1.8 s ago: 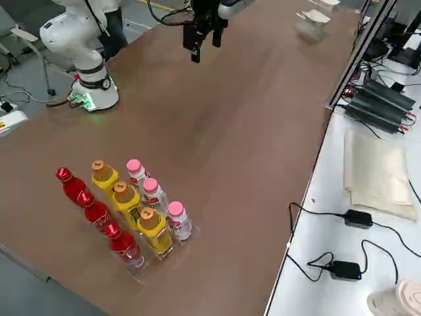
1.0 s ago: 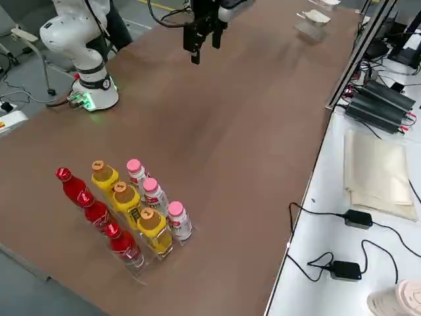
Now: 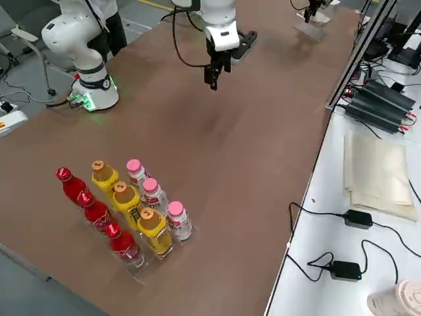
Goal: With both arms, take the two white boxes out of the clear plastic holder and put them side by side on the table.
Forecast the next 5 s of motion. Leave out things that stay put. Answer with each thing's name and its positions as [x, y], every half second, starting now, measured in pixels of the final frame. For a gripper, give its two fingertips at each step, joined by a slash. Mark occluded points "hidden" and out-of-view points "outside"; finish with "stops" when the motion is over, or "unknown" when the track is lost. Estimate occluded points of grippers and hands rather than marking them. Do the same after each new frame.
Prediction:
white box: [316, 18] [318, 17] [314, 19] [289, 32] [264, 44] [247, 60] [240, 69] [238, 72] [235, 76] stops
robot's left gripper: [307, 21]/[313, 15] [308, 20]/[311, 17] [310, 18]/[311, 18] [299, 21]/[299, 21] [263, 36]/[263, 35] [238, 58]/[238, 58] [228, 67]/[230, 66] [265, 47]/[266, 42] [301, 9]/[303, 3] outside [319, 1]/outside
robot's right gripper: [215, 88]/[227, 72] [218, 90]/[229, 74] [223, 86]/[234, 71] [225, 81]/[237, 66] [224, 84]/[235, 71] [224, 86]/[235, 73] [224, 86]/[235, 73] [225, 84]/[236, 71] [222, 84]/[233, 73] [221, 83]/[231, 74] [222, 85]/[228, 79]

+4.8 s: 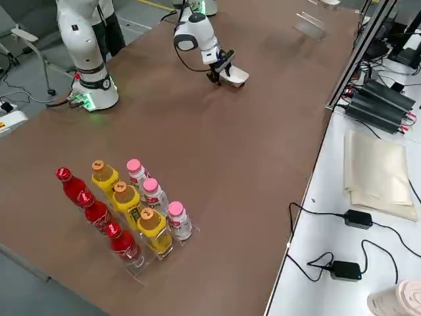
white box: [234, 76] [237, 77] [240, 79] [245, 80] [252, 79] [258, 84] [261, 98] [263, 107] [261, 111] stops
white box: [328, 3] [327, 2] [326, 2] [315, 8] [289, 22] [274, 30] hidden hidden hidden hidden hidden
robot's left gripper: outside [319, 5]/[323, 1] [325, 1]/[325, 1] [311, 5]/[311, 5] [287, 18]/[287, 18] [255, 39]/[255, 39] [240, 59]/[241, 59] [234, 68]/[235, 67] [247, 64]/[250, 60] [290, 21]/[289, 15] outside
robot's right gripper: [220, 85]/[229, 76] [225, 83]/[228, 80] [228, 82]/[228, 82] [235, 82]/[236, 82] [241, 81]/[242, 80] [246, 82]/[246, 82] [249, 91]/[249, 91] [253, 105]/[253, 105] stops

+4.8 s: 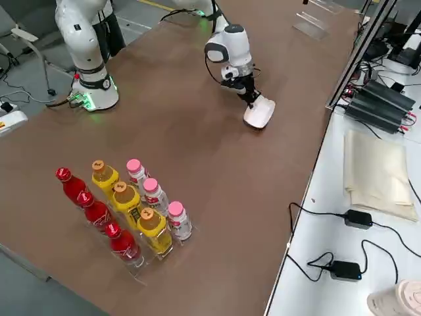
white box: hidden hidden [237, 78] [237, 78] [237, 78] [237, 78] [238, 78] [239, 78] [241, 80] [243, 81] [245, 88]
robot's left gripper: [305, 1]/outside outside outside outside outside outside outside stops
robot's right gripper: [251, 107]/[251, 107] [250, 106]/[254, 107] [251, 98]/[259, 100] [239, 83]/[258, 81] [243, 81]/[258, 71] [246, 77]/[255, 65] [239, 83]/[246, 71] [232, 86]/[240, 75] [233, 87]/[238, 81] [236, 83]/[237, 83] [243, 82]/[243, 82]

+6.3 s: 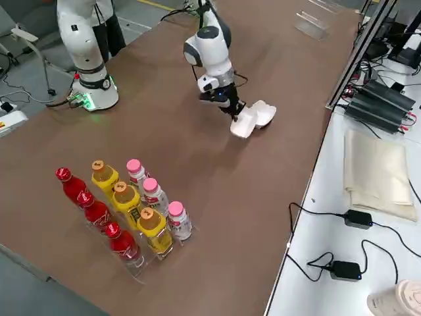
white box: [244, 122] [243, 125] [242, 127] [242, 129] stops
robot's right gripper: [235, 120]/[236, 120] [234, 128]/[234, 128] [234, 126]/[235, 126] [234, 125]/[235, 125] [232, 125]/[236, 127] [235, 122]/[240, 123] [235, 112]/[242, 114] [229, 94]/[249, 96] [234, 95]/[254, 86] [237, 91]/[253, 80] [238, 93]/[254, 81]

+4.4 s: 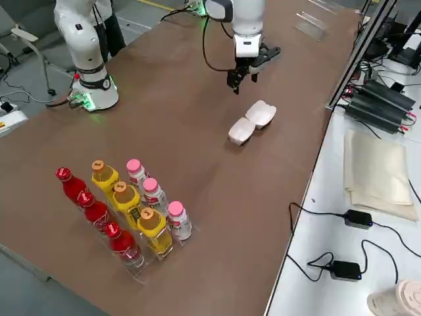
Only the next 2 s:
robot's right gripper: [236, 92]/[253, 81] [237, 92]/[254, 80] [240, 95]/[256, 82] [244, 87]/[257, 73] [239, 70]/[251, 56]

